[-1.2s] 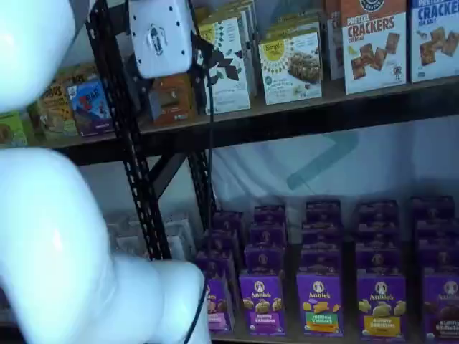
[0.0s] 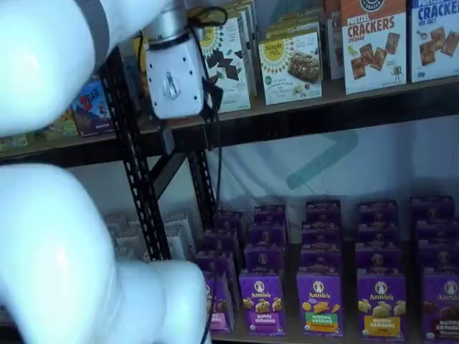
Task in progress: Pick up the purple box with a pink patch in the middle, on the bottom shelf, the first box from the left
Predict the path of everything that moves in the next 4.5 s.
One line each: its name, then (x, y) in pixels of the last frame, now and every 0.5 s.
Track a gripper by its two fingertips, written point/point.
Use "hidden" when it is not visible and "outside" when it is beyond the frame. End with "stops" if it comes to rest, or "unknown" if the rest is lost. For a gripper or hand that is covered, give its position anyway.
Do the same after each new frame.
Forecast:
gripper: (171, 148)/(210, 145) (176, 172)/(213, 171) (181, 190)/(216, 189) (187, 211)/(219, 210) (191, 236)/(222, 235) (194, 257)/(225, 258) (201, 271)/(230, 272) (202, 275)/(230, 276) (200, 270)/(227, 271) (202, 270)/(228, 272)

